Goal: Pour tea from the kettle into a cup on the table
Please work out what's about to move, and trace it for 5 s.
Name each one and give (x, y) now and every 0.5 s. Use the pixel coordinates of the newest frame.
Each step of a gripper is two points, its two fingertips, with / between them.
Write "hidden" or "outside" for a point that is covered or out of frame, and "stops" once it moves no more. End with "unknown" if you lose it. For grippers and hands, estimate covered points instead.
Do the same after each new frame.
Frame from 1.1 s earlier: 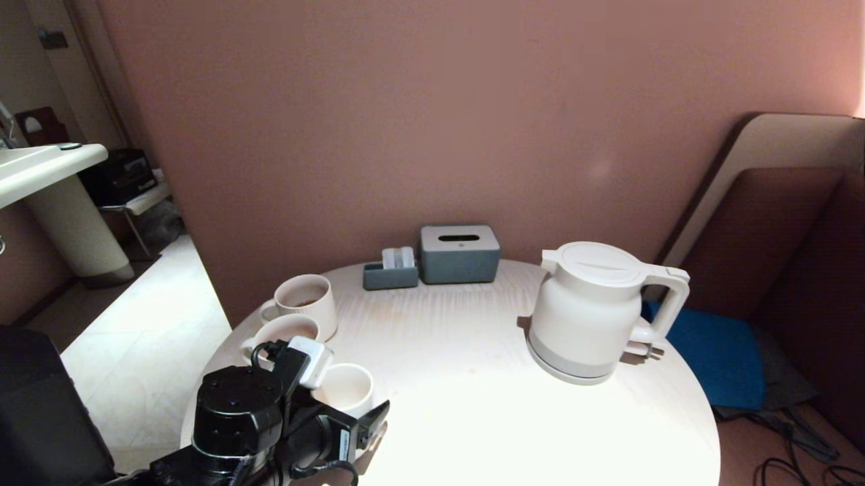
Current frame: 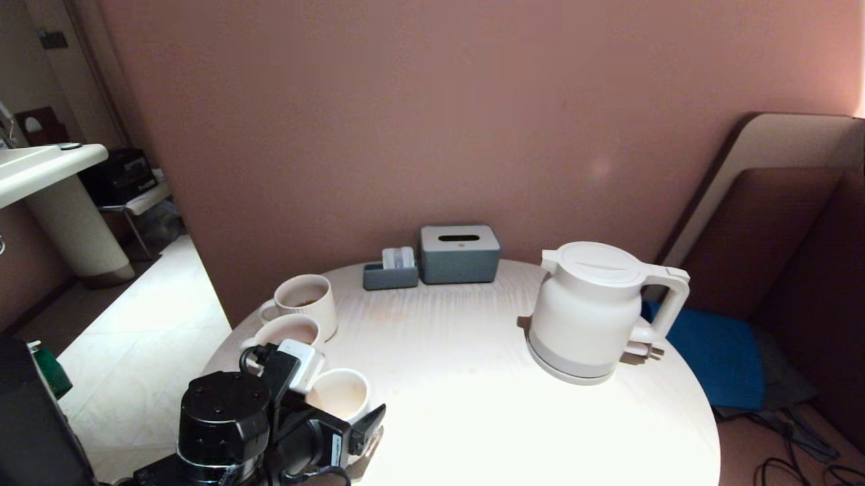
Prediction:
white ribbed cup with pale interior: (341, 414) (336, 421) (329, 426) (319, 431) stops
robot's left gripper: (324, 374)/(385, 399) (309, 391)/(372, 418) (283, 400)/(349, 430) (241, 405)/(312, 439) (210, 411)/(286, 446) (127, 408)/(224, 427) outside/(97, 415) outside outside outside outside/(27, 464)

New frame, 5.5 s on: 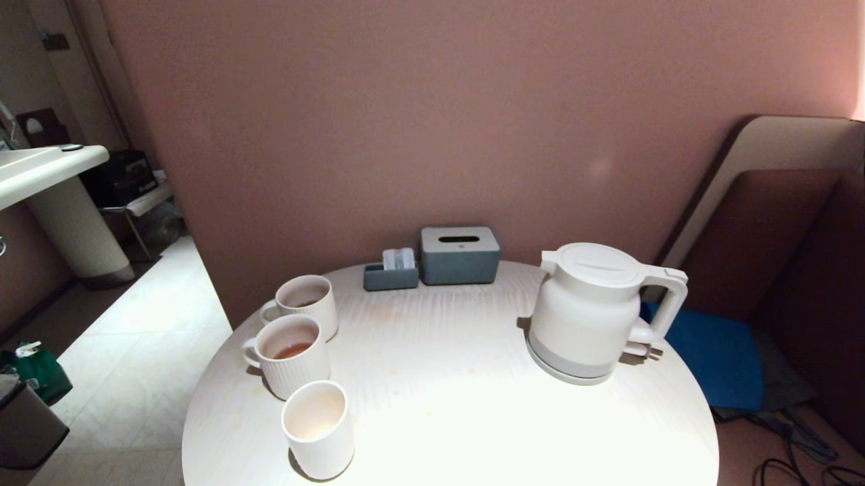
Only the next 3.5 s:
white ribbed cup with pale interior: (319, 431) (319, 431) (319, 431) (319, 431) (319, 431) (320, 432) (327, 453) (332, 466)

